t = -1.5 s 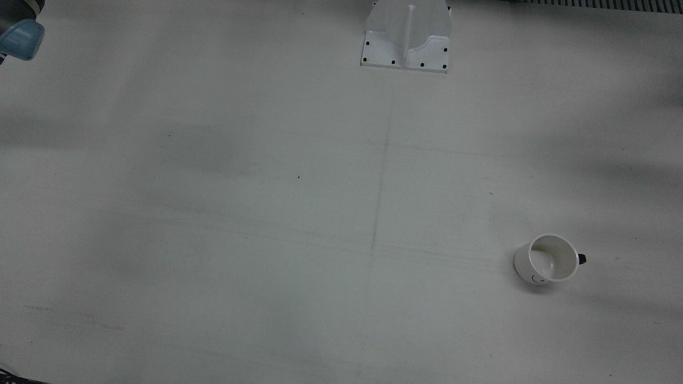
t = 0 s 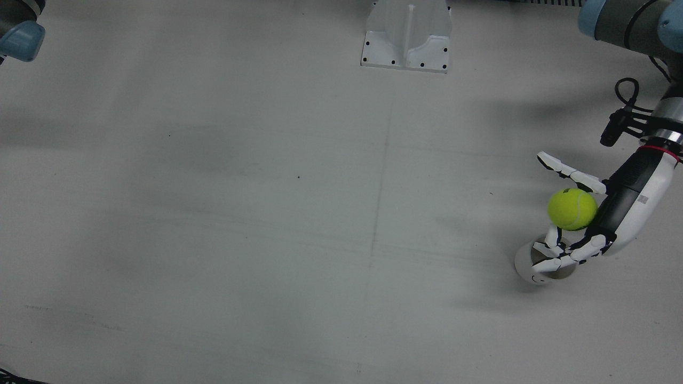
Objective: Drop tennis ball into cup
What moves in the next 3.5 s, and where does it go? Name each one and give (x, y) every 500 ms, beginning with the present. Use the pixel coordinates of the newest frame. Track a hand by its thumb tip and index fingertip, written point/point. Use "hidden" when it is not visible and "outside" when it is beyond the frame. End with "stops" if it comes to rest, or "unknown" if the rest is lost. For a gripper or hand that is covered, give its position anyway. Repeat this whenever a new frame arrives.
yellow tennis ball: (572, 209) (562, 228) (552, 245) (550, 252) (548, 260) stops
five-fingered robot hand: (538, 155)/(534, 269) (529, 173)/(526, 290) (524, 190)/(524, 309) (533, 196)/(546, 319) (543, 202)/(568, 329) (586, 213)/(628, 365) outside outside

